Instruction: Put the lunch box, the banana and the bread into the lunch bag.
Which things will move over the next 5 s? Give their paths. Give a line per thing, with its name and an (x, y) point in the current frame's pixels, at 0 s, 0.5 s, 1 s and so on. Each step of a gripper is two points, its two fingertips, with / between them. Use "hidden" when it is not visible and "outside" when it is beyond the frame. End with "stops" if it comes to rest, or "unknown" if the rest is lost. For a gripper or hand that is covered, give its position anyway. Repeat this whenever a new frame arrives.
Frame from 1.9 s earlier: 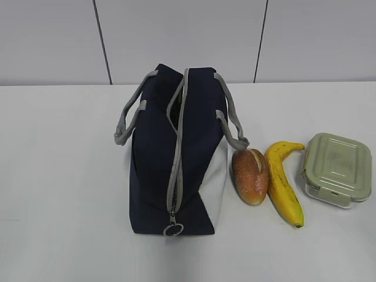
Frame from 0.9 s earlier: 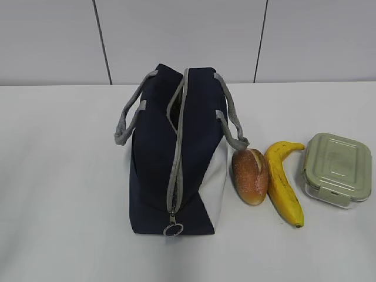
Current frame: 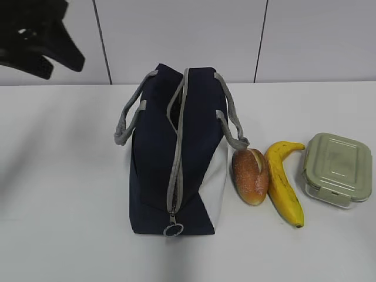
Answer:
robot's left gripper: (53, 73)/(78, 66) (121, 80)/(147, 76) (136, 97)/(162, 92) (142, 106)/(160, 102) (152, 103)/(152, 102) (151, 104)/(152, 104) stops
robot's right gripper: outside outside outside outside outside outside outside outside (364, 170)/outside (369, 168)/outside (360, 172)/outside

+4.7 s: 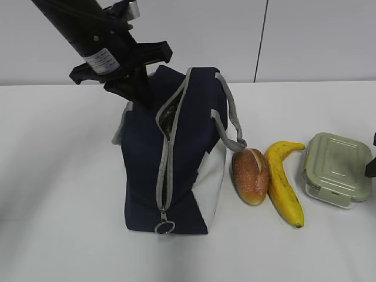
navy lunch bag: (174, 151) (174, 151) (174, 151) (174, 151) (174, 151) (174, 151) (174, 151) (172, 152) (175, 148) (181, 143) (184, 143)
green-lidded lunch box: (337, 170) (337, 170) (337, 170) (337, 170) (333, 169) (327, 168) (322, 168) (311, 166) (297, 123) (283, 64) (262, 70)
yellow banana: (282, 182) (282, 182) (282, 182) (282, 182) (282, 182) (282, 182) (281, 182) (274, 180) (273, 180) (275, 181) (276, 181)
brown bread roll: (250, 176) (250, 176) (250, 176) (250, 176) (250, 176) (250, 176) (249, 176) (241, 177) stops
robot's left gripper: (151, 105)/(152, 105) (151, 106)/(152, 105) (151, 106)/(151, 106) (151, 106)/(151, 106) (151, 106)/(151, 106) (151, 106)/(151, 106) (151, 106)/(151, 106) (150, 107)/(151, 106) (152, 107)/(152, 107) (164, 96)/(164, 96) (173, 89)/(173, 89)
robot's right gripper: (368, 173)/outside (356, 166)/(375, 178) (356, 167)/(375, 178) (347, 166)/(373, 182) (339, 164)/(364, 182) (329, 163)/(350, 180) (321, 163)/(341, 182) (321, 163)/(332, 176) (319, 149)/(329, 162) (312, 62)/(316, 79) (249, 30)/(253, 50)

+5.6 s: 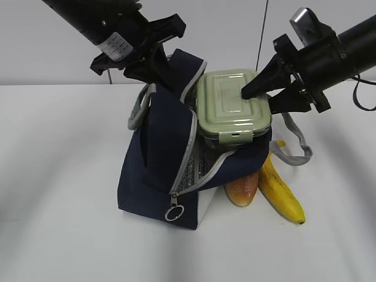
navy lunch bag: (187, 145) (185, 147) (183, 149) (180, 152) (179, 153) (178, 152) (176, 152) (175, 152) stops
green-lidded lunch box: (234, 108) (207, 124) (196, 133) (185, 142) (179, 148) (181, 154) (177, 157) (176, 157) stops
robot's left gripper: (175, 86)/(175, 86) (171, 88)/(171, 88) (166, 103)/(166, 103) (165, 105)/(165, 105) (165, 105)/(165, 105) (162, 107)/(162, 107) (154, 112)/(154, 112) (153, 112)/(153, 112) stops
robot's right gripper: (243, 97)/(255, 110) (203, 106)/(218, 116) (188, 121)/(201, 132) (178, 141)/(192, 150) (179, 142)/(196, 151) (179, 115)/(195, 124) (244, 90)/(265, 92) (291, 163)/(316, 160) (280, 172)/(309, 168) (268, 198)/(293, 193) (268, 202)/(286, 198)

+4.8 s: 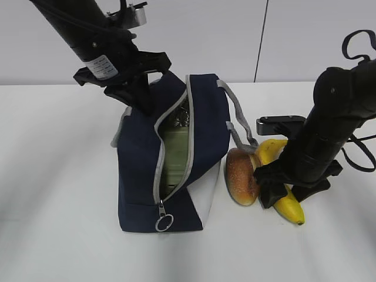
yellow banana: (277, 180) (286, 175) (297, 107) (227, 70) (192, 97) (189, 117) (190, 128) (188, 124) (184, 124) (179, 127) (176, 133)
robot's left gripper: (151, 112)/(151, 112) (151, 112)/(151, 112) (151, 112)/(151, 112) (149, 113)/(149, 113) (145, 114)/(145, 114) (142, 115)/(142, 115) (148, 114)/(148, 114) (153, 112)/(153, 112) (156, 108)/(156, 108) (154, 103)/(154, 103) (150, 106)/(150, 106)
robot's right gripper: (266, 204)/(291, 199) (277, 197)/(293, 193) (298, 126)/(316, 122) (205, 85)/(219, 88) (182, 112)/(194, 117) (186, 138)/(198, 143) (185, 146)/(198, 152) (177, 127)/(189, 136) (177, 129)/(192, 139) (174, 131)/(194, 144) (209, 119)/(232, 126)

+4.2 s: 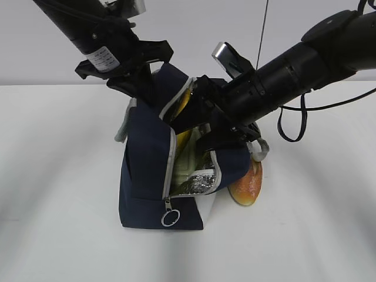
navy lunch bag: (179, 149) (177, 149) (176, 149) (175, 149) (174, 149) (173, 149) (172, 149) stops
green-lidded lunch box: (182, 159) (180, 159) (178, 159) (177, 159) (176, 159) (175, 159) (174, 159) (173, 159) (172, 159) stops
yellow banana: (181, 125) (178, 130) (175, 136) (174, 137) stops
brown bread roll: (244, 177) (244, 177) (244, 177) (244, 177) (243, 177) (242, 177) (249, 173) (271, 162) (297, 114) (299, 58) (284, 23)
robot's left gripper: (156, 103)/(156, 103) (151, 105)/(151, 105) (150, 106)/(150, 106) (150, 106)/(150, 106) (149, 106)/(149, 106) (147, 106)/(147, 106) stops
robot's right gripper: (173, 131)/(194, 146) (182, 110)/(202, 121) (234, 148)/(258, 154) (255, 196)/(281, 199) (242, 202)/(276, 205) (229, 174)/(261, 178) (229, 177)/(253, 180) (254, 165)/(276, 165) (282, 118)/(305, 122) (286, 58)/(309, 62) (274, 10)/(295, 21)

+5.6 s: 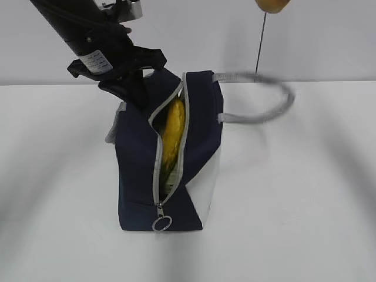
navy lunch bag: (170, 148) (172, 149) (174, 150) (175, 151) (174, 151) (173, 151) (174, 149) (177, 144) (194, 125) (214, 105) (216, 114)
green-lidded lunch box: (170, 159) (172, 160) (174, 160) (175, 161) (175, 161) (174, 161) (174, 161) (177, 160) (193, 146) (213, 129) (215, 132)
yellow banana: (172, 138) (171, 139) (170, 140) (170, 141) (170, 141) (170, 141) (172, 141) (176, 140) (191, 124) (208, 102) (211, 96)
brown bread roll: (272, 2) (242, 46) (212, 89) (187, 125) (182, 130) (178, 134) (177, 137) (183, 138) (199, 127) (217, 113) (224, 113)
robot's left gripper: (146, 106)/(146, 106) (146, 106)/(146, 106) (145, 106)/(145, 106) (145, 105)/(146, 105) (146, 105)/(146, 105) (146, 105)/(146, 105) (146, 105)/(146, 105) (149, 105)/(149, 105) (176, 84)/(176, 84) (184, 71)/(184, 71) (183, 76)/(187, 74)
robot's right gripper: outside (194, 28)/(212, 45) (181, 106)/(200, 114) (172, 119)/(195, 129) (180, 102)/(204, 113) (215, 91)/(240, 99) (210, 112)/(234, 120) (214, 118)/(214, 118) (240, 76)/(240, 76) (249, 77)/(249, 77) (243, 87)/(247, 87)

